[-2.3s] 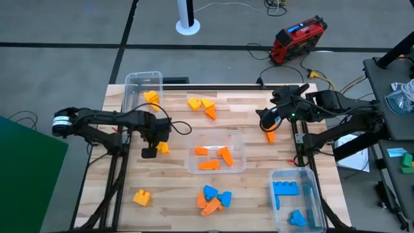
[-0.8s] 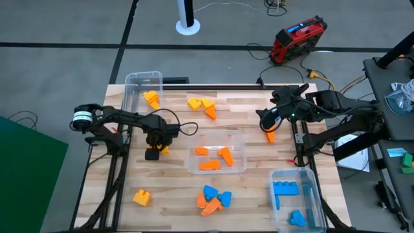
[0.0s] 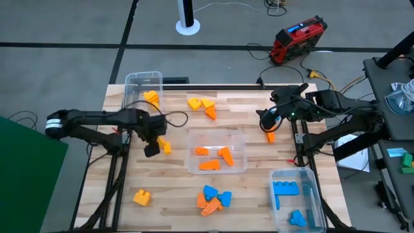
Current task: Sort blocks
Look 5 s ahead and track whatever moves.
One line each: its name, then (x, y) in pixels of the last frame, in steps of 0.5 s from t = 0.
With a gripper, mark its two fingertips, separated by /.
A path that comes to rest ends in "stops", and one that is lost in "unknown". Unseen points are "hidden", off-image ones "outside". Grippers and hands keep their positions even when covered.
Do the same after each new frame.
yellow block: (160, 140) (153, 102) (151, 105) (150, 107) (149, 109) (149, 109) (149, 109) (149, 109) (149, 109) (149, 109) hidden
left gripper: (157, 141)/(164, 139) (149, 105)/(155, 100) (144, 104)/(154, 98) (140, 104)/(152, 96) (136, 103)/(150, 93) (134, 101)/(148, 91) (136, 105)/(150, 94) (138, 110)/(152, 97) (141, 116)/(155, 102) (145, 131)/(161, 116) (148, 143)/(167, 129)
right gripper: (266, 113)/(270, 125) (263, 113)/(268, 125) (255, 98)/(255, 112) (248, 83)/(242, 99) (241, 70)/(231, 88) (235, 66)/(223, 81) (238, 70)/(226, 83) (242, 74)/(230, 85) (246, 79)/(234, 87) (252, 86)/(238, 94) (260, 94)/(247, 102)

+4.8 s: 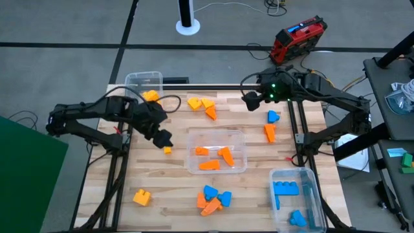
left gripper: (147, 139)/(166, 125) (150, 148)/(169, 135) (152, 147)/(170, 134) (153, 147)/(171, 134) (153, 147)/(170, 133) (154, 147)/(170, 133) (154, 147)/(170, 133) (155, 148)/(171, 133) (155, 149)/(172, 135) (136, 176)/(156, 164) (130, 183)/(151, 170)
right gripper: (256, 89)/(243, 98) (266, 102)/(253, 109) (269, 104)/(255, 111) (270, 106)/(257, 113) (270, 106)/(256, 113) (266, 100)/(252, 107) (262, 98)/(248, 105) (257, 100)/(244, 107) (259, 100)/(245, 107) (261, 103)/(246, 110) (259, 105)/(244, 113)

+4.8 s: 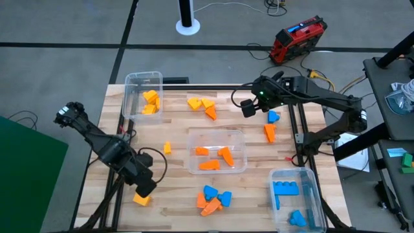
left gripper: (129, 183)/(150, 171) (131, 183)/(152, 170) (146, 166)/(163, 151) (151, 163)/(167, 148) (155, 159)/(170, 144) (155, 156)/(171, 142) (148, 153)/(167, 141) (142, 150)/(163, 139) (142, 144)/(161, 137) stops
right gripper: (261, 103)/(246, 110) (256, 109)/(241, 117) (248, 95)/(234, 103) (242, 89)/(227, 97) (235, 83)/(220, 91) (230, 88)/(218, 100) (231, 109)/(221, 129) (241, 133)/(221, 150) (227, 172)/(213, 182) (227, 186)/(212, 193) (235, 183)/(214, 191)

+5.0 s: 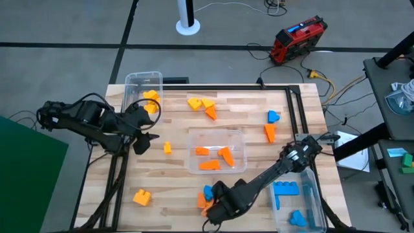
rounded blue block: hidden (224, 199) (224, 199) (225, 199) hidden hidden (245, 191) stops
clear bin of orange blocks: (217, 151) (217, 151) (217, 151) (217, 151) (217, 151) (217, 151) (215, 155) (213, 159) (213, 156) (211, 151) (209, 147)
small orange block: (201, 151) (201, 151) (201, 151) (201, 151) (201, 151) (201, 151) (200, 156) (200, 167) (200, 167) (198, 162) (195, 157)
right gripper: (235, 183)/(214, 191) (244, 169)/(228, 188) (237, 175)/(223, 192) (235, 177)/(224, 194) (244, 170)/(235, 188) (243, 166)/(235, 183) (241, 164)/(233, 179) (238, 164)/(229, 177) (233, 158)/(222, 171) (224, 150)/(212, 164) (222, 150)/(210, 164)

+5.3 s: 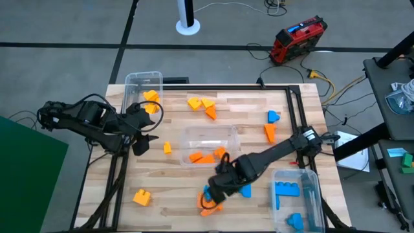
rounded blue block: (245, 190) (245, 190) hidden hidden hidden (246, 197) (249, 197) (249, 197) (249, 198) (247, 199) (246, 200)
right gripper: (228, 156)/(217, 170) (245, 145)/(232, 160) (244, 176)/(234, 188) (245, 181)/(236, 193) (246, 186)/(238, 196) (249, 191)/(241, 198) (251, 192)/(243, 199) (251, 192)/(244, 199) (251, 192)/(244, 200) (249, 193)/(243, 200) (248, 194)/(241, 201)

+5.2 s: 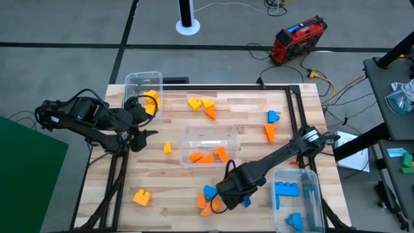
rounded blue block: (245, 200) (253, 201) hidden (292, 205) stops
left gripper: (139, 137)/(158, 132) (140, 137)/(159, 132) (142, 137)/(161, 131) (145, 138)/(163, 132) (150, 141)/(167, 134) (155, 145)/(168, 135) (158, 146)/(167, 135) (161, 147)/(166, 135) (163, 151)/(167, 139) (163, 154)/(168, 142) (163, 157)/(169, 144)
right gripper: (247, 195)/(241, 201) (269, 193)/(262, 199) (293, 191)/(283, 194) (288, 181)/(272, 181) (263, 151)/(246, 150) (249, 129)/(234, 131) (246, 121)/(233, 125) (243, 112)/(232, 118) stops

